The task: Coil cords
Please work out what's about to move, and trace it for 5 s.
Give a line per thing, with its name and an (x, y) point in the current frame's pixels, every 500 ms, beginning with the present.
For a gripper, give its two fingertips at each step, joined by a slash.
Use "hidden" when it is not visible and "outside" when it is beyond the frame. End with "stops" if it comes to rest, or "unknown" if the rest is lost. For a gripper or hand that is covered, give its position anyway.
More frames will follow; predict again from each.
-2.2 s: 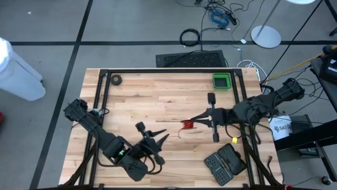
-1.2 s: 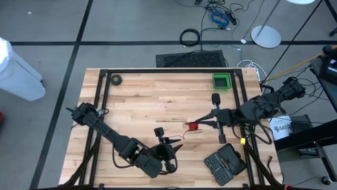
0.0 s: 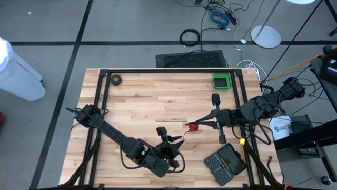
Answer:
spool of red wire: (193, 127) (193, 127) (193, 125) (189, 119) (187, 114) (186, 112) stops
robot's left gripper: (182, 135)/(184, 140) (182, 136)/(183, 138) (182, 135)/(182, 135) (184, 123)/(184, 123) (187, 122)/(187, 122) (194, 121)/(194, 121) (196, 122)/(196, 122) (198, 121)/(198, 121) (197, 123)/(197, 123) (192, 120)/(192, 120) (192, 131)/(192, 131)
robot's right gripper: (196, 122)/(196, 122) (196, 122)/(196, 122) (196, 122)/(196, 122) (192, 112)/(192, 112) (191, 110)/(191, 110) (191, 105)/(191, 105) (189, 105)/(189, 105) (190, 106)/(190, 106) (189, 110)/(189, 110) (189, 110)/(189, 110) (187, 107)/(187, 107)

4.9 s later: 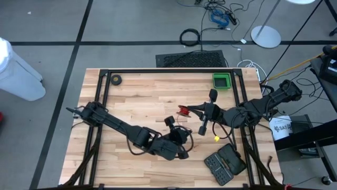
spool of red wire: (184, 111) (185, 113) (186, 122) (184, 126) (179, 124) (177, 119) (180, 121) (179, 126) (180, 127) (179, 131) (183, 130)
robot's left gripper: (191, 130)/(192, 130) (189, 135)/(189, 135) (167, 121)/(167, 121) (170, 125)/(170, 125) (180, 127)/(180, 127) (183, 127)/(183, 127) (178, 128)/(178, 128) (175, 124)/(175, 124) (175, 124)/(175, 125) (177, 126)/(177, 126) (185, 129)/(185, 130)
robot's right gripper: (187, 107)/(187, 107) (188, 108)/(188, 108) (189, 117)/(189, 117) (188, 121)/(188, 121) (182, 117)/(182, 117) (177, 113)/(177, 113) (182, 116)/(182, 116) (181, 120)/(181, 120) (181, 122)/(181, 122) stops

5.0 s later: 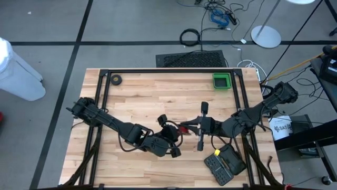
spool of red wire: (183, 130) (182, 126) (182, 121) (182, 121) (181, 125) (181, 130) (184, 134) (186, 137) stops
robot's left gripper: (185, 129)/(185, 130) (185, 130)/(185, 130) (188, 133)/(188, 133) (190, 138)/(190, 138) (185, 139)/(185, 139) (183, 136)/(183, 136) (180, 137)/(180, 137) (178, 140)/(178, 142) (176, 143)/(177, 148) (171, 144)/(173, 150) (180, 149)/(181, 155)
robot's right gripper: (180, 124)/(180, 124) (181, 121)/(181, 121) (181, 116)/(181, 116) (180, 114)/(180, 114) (178, 120)/(178, 120) (176, 124)/(176, 124) (178, 127)/(178, 127) (181, 134)/(181, 134) stops

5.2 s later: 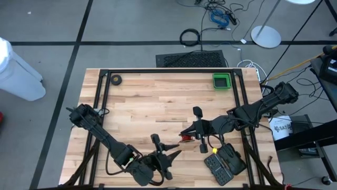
spool of red wire: (186, 138) (186, 138) (186, 138) (187, 138) (187, 138) (186, 138) (182, 144) (173, 155) (168, 160) (163, 164) (163, 164)
robot's left gripper: (180, 144)/(182, 150) (181, 142)/(182, 147) (183, 140)/(185, 145) (184, 140)/(186, 145) (185, 141)/(186, 143) (184, 141)/(184, 141) (181, 147)/(181, 147) (167, 162)/(167, 162) (160, 168)/(160, 168) stops
robot's right gripper: (181, 133)/(181, 133) (181, 133)/(181, 133) (181, 133)/(181, 133) (181, 133)/(181, 133) (181, 134)/(181, 134) (181, 133)/(181, 133) (192, 132)/(192, 126) (190, 142)/(189, 136) (179, 157)/(177, 150) (168, 155)/(166, 147) (163, 157)/(161, 149)

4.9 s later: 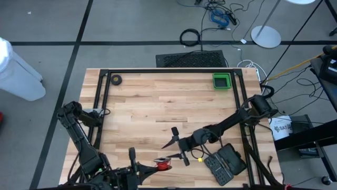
spool of red wire: (163, 164) (163, 164) (163, 164) (161, 166) (159, 169) (159, 164) (163, 166) (168, 169) (174, 174) (179, 181) (178, 186)
robot's left gripper: (158, 169)/(158, 169) (158, 169)/(158, 169) (158, 169)/(158, 169) (158, 169)/(158, 169) (154, 175)/(154, 175) (154, 167)/(154, 167) (157, 167)/(157, 168) (161, 169)/(161, 169) (169, 174)/(169, 174) (174, 183)/(174, 183) (172, 189)/(172, 189)
robot's right gripper: (165, 157)/(162, 148) (161, 161)/(158, 153) (161, 160)/(159, 156) (160, 158)/(160, 158) (171, 156)/(171, 156) (180, 155)/(180, 155) (180, 159)/(180, 159) (182, 165)/(182, 165) (179, 165)/(179, 165) (177, 169)/(177, 169) (170, 171)/(170, 171)

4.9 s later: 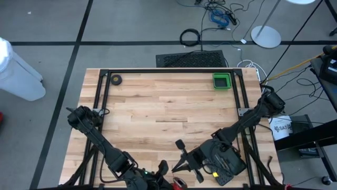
spool of red wire: (179, 185) (177, 187) (174, 184) (169, 176) (168, 169) (167, 159) (165, 154) (164, 158) (164, 168) stops
robot's left gripper: (173, 189)/(173, 189) outside (168, 189)/(168, 189) (164, 181)/(164, 181) (162, 173)/(162, 173) (164, 161)/(164, 161) (162, 158)/(162, 158) (159, 164)/(159, 164) (160, 171)/(160, 171) stops
robot's right gripper: (172, 171)/(172, 171) (166, 175)/(166, 175) (166, 174)/(166, 174) (168, 169)/(168, 169) (172, 163)/(172, 163) (177, 158)/(177, 158) (177, 155)/(177, 155) (174, 153)/(173, 151) (173, 157)/(170, 150) (173, 159)/(170, 152) (170, 161)/(167, 155)

